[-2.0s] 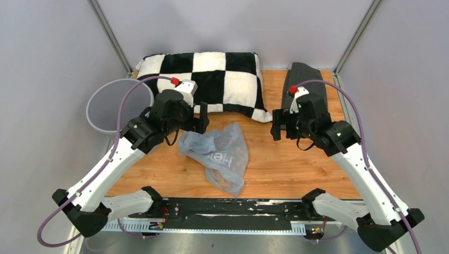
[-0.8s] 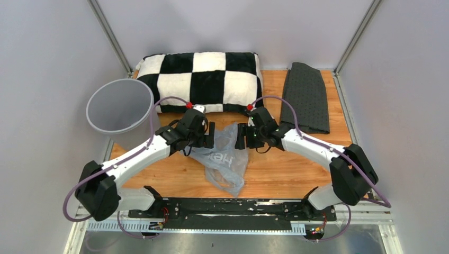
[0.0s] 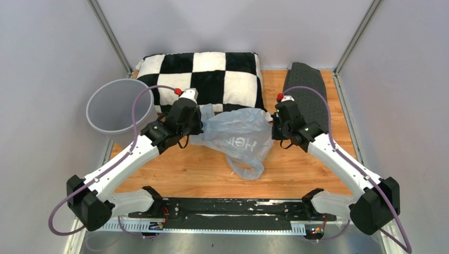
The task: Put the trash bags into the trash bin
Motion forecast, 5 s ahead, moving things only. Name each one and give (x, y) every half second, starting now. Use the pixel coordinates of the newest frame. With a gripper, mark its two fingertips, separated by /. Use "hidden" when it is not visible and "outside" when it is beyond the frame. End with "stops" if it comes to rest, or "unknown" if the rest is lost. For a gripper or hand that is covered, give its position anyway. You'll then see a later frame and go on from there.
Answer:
translucent blue plastic bag: (237, 137) (238, 145) (243, 147) (244, 147) (252, 149) (259, 152) (264, 155) (269, 155) (268, 147) (255, 137) (248, 136)
robot's left gripper: (202, 124)/(202, 124) (214, 127)/(215, 127) (222, 128)/(223, 128) (216, 122)/(220, 121) (209, 120)/(214, 120) (198, 113)/(208, 121) (217, 112)/(221, 126) (230, 132)/(231, 146) (238, 133)/(238, 134) (224, 118)/(224, 118) (218, 123)/(218, 123)
robot's right gripper: (274, 132)/(274, 132) (266, 137)/(283, 133) (230, 154)/(242, 141) (236, 152)/(236, 152) (255, 121)/(255, 121) (265, 126)/(265, 126) (270, 133)/(270, 133) (273, 125)/(273, 125) (273, 115)/(273, 115) (275, 114)/(277, 114) (253, 129)/(265, 123)

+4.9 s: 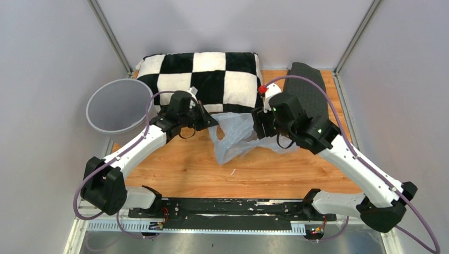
translucent blue plastic bag: (249, 136) (244, 132) (229, 120) (235, 127) (235, 128) (239, 131) (239, 132) (250, 110) (250, 87) (253, 96) (259, 113)
robot's left gripper: (218, 123)/(218, 123) (221, 121)/(221, 121) (211, 97)/(211, 97) (204, 115)/(204, 115) (203, 122)/(203, 122) (202, 122)/(202, 122) (202, 123)/(202, 123) (226, 61)/(226, 61) (241, 91)/(241, 91) (215, 94)/(215, 94) (213, 117)/(216, 117)
robot's right gripper: (254, 127)/(267, 120) (234, 131)/(239, 130) (233, 130)/(244, 126) (244, 122)/(261, 116) (275, 123)/(295, 120) (282, 129)/(300, 129) (282, 136)/(294, 138) (295, 58)/(295, 58) (275, 99)/(275, 99) (289, 90)/(289, 90) (287, 89)/(287, 89)

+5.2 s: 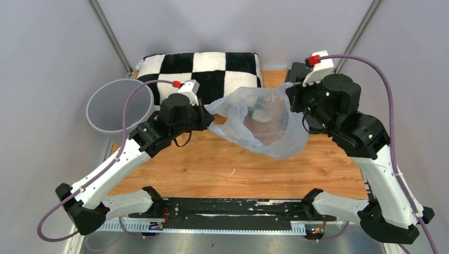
translucent blue plastic bag: (262, 120) (274, 61) (299, 36) (245, 93) (254, 96) (294, 97) (275, 91) (275, 99) (230, 121) (237, 115) (271, 118)
robot's left gripper: (213, 117)/(214, 117) (262, 38)/(262, 38) (237, 63)/(237, 63) (204, 81)/(204, 81) (223, 85)/(223, 85) (273, 98)/(273, 99) (227, 64)/(227, 64) (291, 111)/(291, 112) (201, 75)/(201, 75) (200, 91)/(210, 91) (178, 89)/(194, 90)
robot's right gripper: (286, 89)/(286, 89) (305, 38)/(305, 38) (279, 76)/(279, 76) (293, 87)/(293, 87) (286, 86)/(286, 86) (372, 70)/(372, 70) (294, 75)/(294, 75) (351, 70)/(351, 70) (270, 87)/(270, 87) (282, 78)/(282, 78) (295, 73)/(295, 73)

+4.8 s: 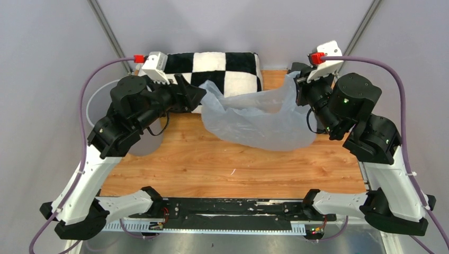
translucent blue plastic bag: (260, 116) (284, 120) (297, 126) (298, 132) (298, 134) (298, 134) (300, 133) (300, 134) (300, 134) (305, 134) (313, 129)
grey round trash bin: (124, 115) (124, 115) (124, 115) (124, 116) (128, 121) (152, 120) (186, 119) (192, 119) stops
robot's left gripper: (190, 88)/(205, 90) (160, 98)/(181, 96) (142, 106)/(162, 103) (148, 107)/(159, 105) (156, 109)/(157, 109) (183, 111)/(184, 111) (218, 116)/(219, 116) (221, 116)/(230, 118) (211, 94)/(234, 100) (222, 115)/(237, 120) (232, 134)/(243, 143)
robot's right gripper: (293, 74)/(293, 74) (308, 74)/(308, 74) (321, 80)/(321, 80) (322, 82)/(322, 82) (321, 82)/(321, 82) (320, 81)/(320, 81) (324, 79)/(324, 79) (324, 79)/(324, 79) (325, 79)/(325, 79) (336, 66)/(336, 66) (335, 56)/(335, 56)

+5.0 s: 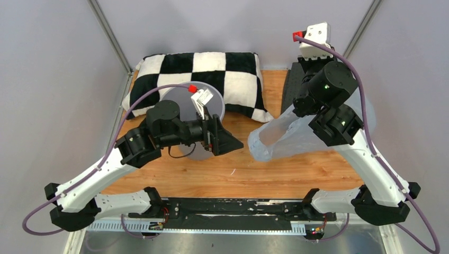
translucent blue plastic bag: (314, 128) (312, 121) (310, 118) (294, 100) (241, 83) (193, 89) (192, 88) (194, 85) (191, 85) (191, 83) (182, 79)
robot's left gripper: (232, 135)/(243, 144) (241, 135)/(258, 141) (254, 115)/(257, 116) (249, 76)/(249, 76) (172, 49)/(172, 49) (146, 60)/(146, 60) (135, 52)/(135, 52) (132, 47)/(132, 47) (121, 49)/(122, 49) (127, 55)/(127, 55) (130, 55)/(130, 55)
robot's right gripper: (335, 55)/(335, 55) (338, 55)/(338, 55) (352, 62)/(352, 62) (366, 54)/(366, 54) (313, 33)/(313, 33) (225, 38)/(225, 38) (228, 59)/(240, 46) (255, 90)/(269, 68) (237, 121)/(252, 109) (232, 117)/(244, 108) (216, 99)/(216, 98)

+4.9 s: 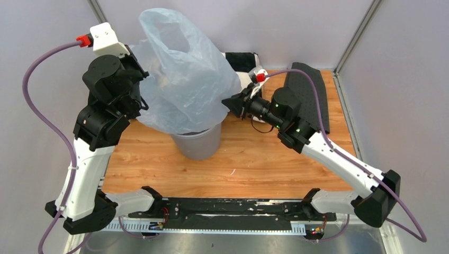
translucent blue plastic bag: (184, 79) (174, 83) (173, 85) (175, 86) (175, 86) (178, 88) (180, 88) (181, 88) (182, 89) (184, 93) (186, 94)
robot's left gripper: (130, 54)/(130, 54) (130, 56)/(131, 56) (133, 57)/(133, 57) (135, 58)/(135, 58) (137, 60)/(138, 60) (139, 60)/(139, 60) (142, 60)/(143, 60) (143, 60)/(143, 60) (143, 60)/(144, 60) (144, 60)/(144, 60) (151, 68)/(151, 68)
robot's right gripper: (222, 101)/(223, 100) (185, 111)/(185, 111) (192, 117)/(193, 116) (206, 116)/(211, 111) (197, 98)/(207, 89) (208, 113)/(208, 113) (213, 102)/(221, 94) (200, 95)/(208, 87) (207, 98)/(207, 98) (215, 116)/(215, 116) (216, 112)/(220, 108)

